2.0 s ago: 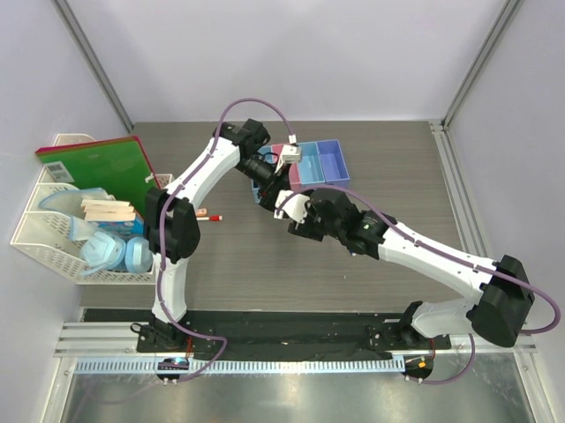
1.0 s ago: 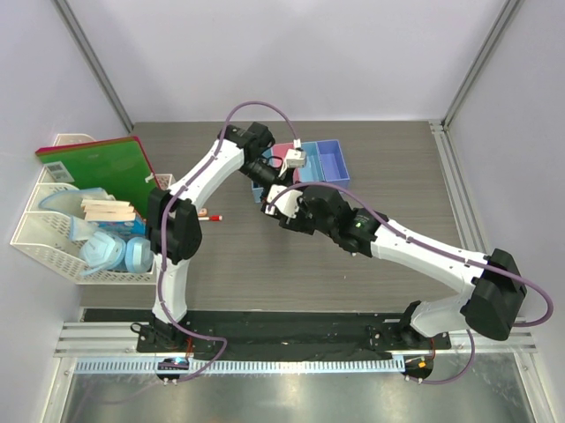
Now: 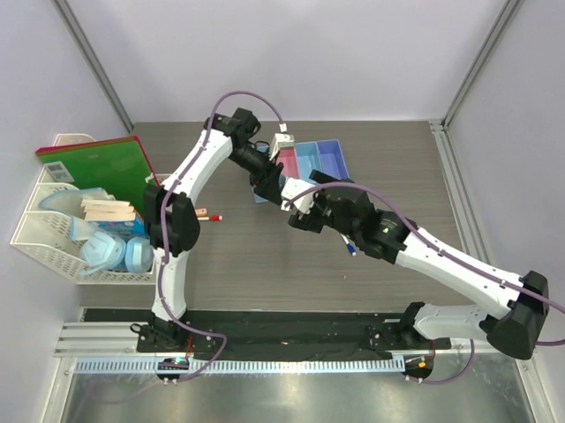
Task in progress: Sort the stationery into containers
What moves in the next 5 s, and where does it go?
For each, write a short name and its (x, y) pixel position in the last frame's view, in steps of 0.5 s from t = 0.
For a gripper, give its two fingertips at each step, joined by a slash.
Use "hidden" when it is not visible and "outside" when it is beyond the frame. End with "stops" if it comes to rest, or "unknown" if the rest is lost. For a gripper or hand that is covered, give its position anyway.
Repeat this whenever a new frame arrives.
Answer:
robot's left gripper: (280, 192)/(282, 203) (258, 161)/(271, 171) (275, 156)/(288, 169) (271, 159)/(283, 173) (267, 156)/(284, 173) (265, 155)/(282, 173) (259, 146)/(278, 164) (267, 144)/(284, 164) (263, 121)/(279, 142) (259, 133)/(272, 152) (263, 129)/(274, 146)
robot's right gripper: (303, 209)/(316, 181) (316, 198)/(333, 172) (322, 201)/(339, 176) (326, 203)/(344, 178) (326, 203)/(343, 179) (325, 204)/(343, 179) (324, 205)/(342, 180) (324, 205)/(342, 181) (326, 205)/(343, 181) (340, 200)/(360, 177) (351, 199)/(372, 176)

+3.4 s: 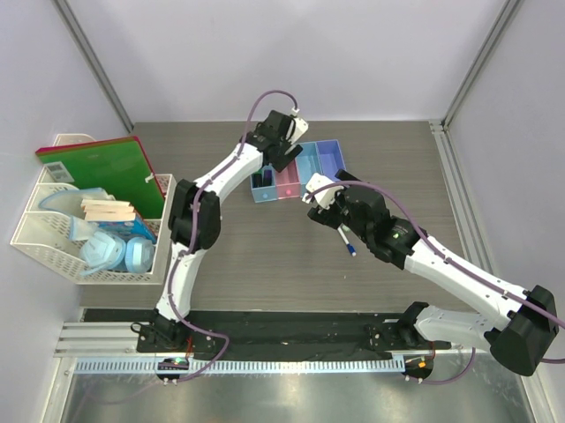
robot's left gripper: (260, 143)/(279, 162) (271, 129)/(287, 150) (258, 132)/(271, 151) (261, 129)/(273, 147) (265, 133)/(276, 149) (269, 131)/(280, 147) (270, 134)/(281, 148) (276, 140)/(282, 148) (274, 142)/(281, 149) (262, 136)/(273, 145) (270, 143)/(280, 154)
robot's right gripper: (324, 205)/(342, 180) (325, 206)/(342, 181) (335, 202)/(354, 179) (349, 198)/(370, 175) (358, 199)/(379, 177) stops

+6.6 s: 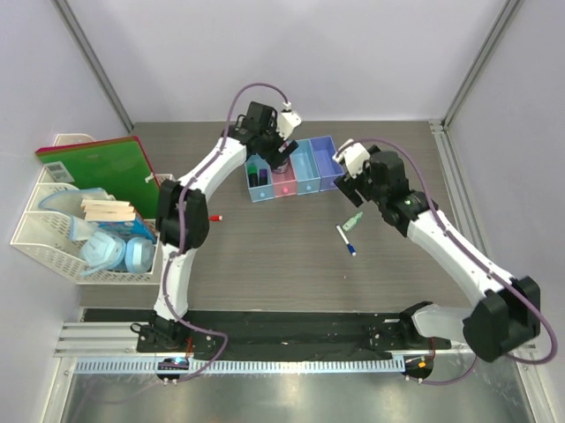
robot's left gripper: (267, 143)/(283, 161) (244, 144)/(265, 162) (245, 155)/(264, 172) (249, 163)/(268, 180) (250, 164)/(269, 180) (232, 143)/(249, 167) (209, 186)/(215, 207) (201, 197)/(205, 217) (198, 199)/(202, 218) (200, 207)/(201, 211) (206, 209)/(207, 212)
robot's right gripper: (352, 187)/(374, 167) (337, 156)/(360, 140) (337, 160)/(357, 146) (336, 171)/(356, 158) (339, 178)/(359, 164) (352, 171)/(373, 151) (367, 194)/(387, 173) (369, 197)/(390, 176) (369, 198)/(390, 178) (368, 199)/(390, 179) (369, 205)/(386, 181)

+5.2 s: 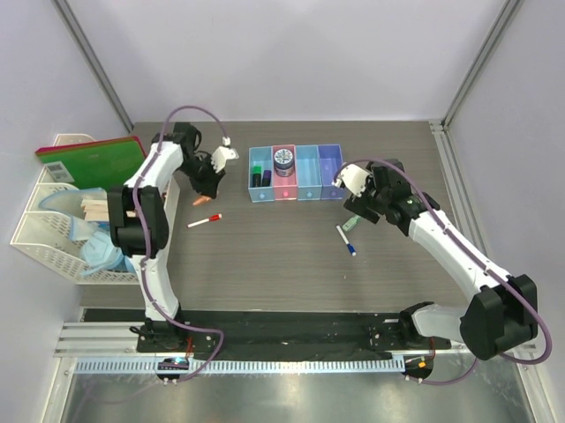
small orange pen: (204, 199) (257, 164) (300, 145) (304, 157) (305, 167) stops
small pale green pen: (352, 221) (352, 221) (352, 221) (352, 221) hidden hidden (352, 221) (357, 218) (360, 215) (354, 209) (327, 173)
robot's left gripper: (215, 194)/(217, 197) (271, 158)/(273, 160) (301, 136)/(303, 136) (305, 143)/(309, 142) (300, 151)/(308, 149) (236, 116)/(253, 120) (200, 174)/(219, 178) (186, 173)/(208, 180) (186, 183)/(209, 189) (188, 192)/(210, 198) (191, 209)/(211, 216)
robot's right gripper: (368, 207)/(382, 183) (367, 219)/(379, 194) (369, 225)/(382, 201) (364, 230)/(376, 206) (359, 230)/(369, 205) (354, 224)/(359, 198) (350, 233)/(349, 207) (350, 221)/(351, 206) (352, 214)/(352, 214) (350, 216)/(350, 215) (325, 158)/(325, 157)

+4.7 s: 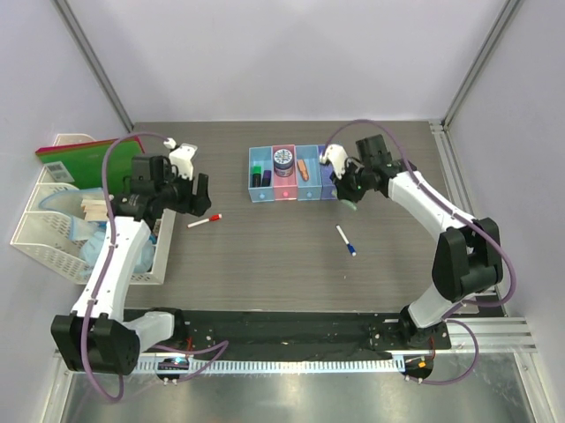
small pale green pen: (346, 202) (314, 152) (305, 157) (308, 167) (309, 171) stops
red-capped white marker: (205, 220) (205, 220) (205, 220) (205, 220) (205, 220) (204, 219) (209, 219) (212, 193) (215, 171) (261, 158) (317, 151)
blue-capped white marker: (346, 241) (346, 241) (346, 241) (346, 241) (346, 241) (346, 241) (346, 241) (346, 241) (343, 243) (362, 213) (390, 178)
robot's left gripper: (188, 196)/(210, 203) (191, 214)/(210, 225) (194, 220)/(209, 232) (197, 220)/(210, 231) (198, 213)/(209, 224) (207, 217)/(210, 220) (212, 221)/(212, 221) (218, 185)/(218, 185) (219, 174)/(219, 175) (253, 150)/(253, 150) (322, 144)/(322, 144)
robot's right gripper: (339, 196)/(340, 196) (312, 147)/(312, 147) (304, 151)/(304, 151) (305, 156)/(308, 155) (308, 162)/(317, 157) (342, 171)/(352, 159) (354, 223)/(361, 205) (348, 255)/(356, 242) (347, 251)/(349, 249) (371, 232)/(372, 231) (401, 182)/(401, 181)

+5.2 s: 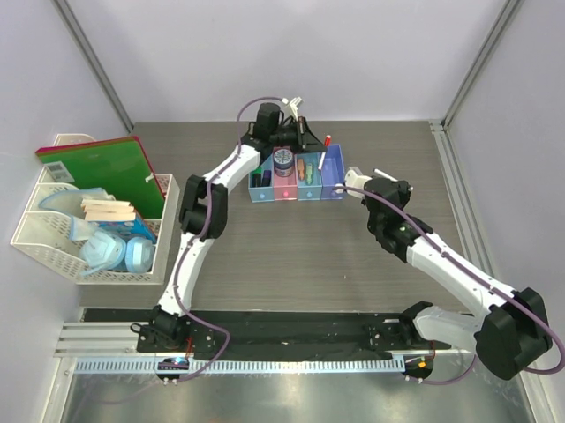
red-capped white marker: (324, 152) (326, 156) (328, 159) (330, 163) (333, 166) (335, 169) stops
blue-capped white marker: (393, 179) (379, 183) (366, 186) (352, 190) (339, 194) (325, 197) (315, 200) (312, 198) (310, 196) (308, 194) (305, 189)
robot's left gripper: (327, 149)/(327, 149) (336, 151)/(337, 151) (329, 155)/(335, 154) (300, 161)/(305, 161) (293, 187)/(296, 191) (306, 187)/(307, 194) (307, 188)/(307, 195) (314, 195)/(313, 202) (313, 208)/(312, 211) (312, 210)/(312, 210) (306, 196)/(307, 196)
robot's right gripper: (403, 184)/(403, 182) (405, 183)/(406, 182) (403, 183)/(404, 182) (367, 188)/(367, 187) (336, 198)/(335, 197) (326, 195)/(325, 195) (321, 194)/(321, 193) (315, 193)/(315, 192) (315, 191)/(315, 190) (324, 189)/(321, 176) (346, 174)/(369, 158)

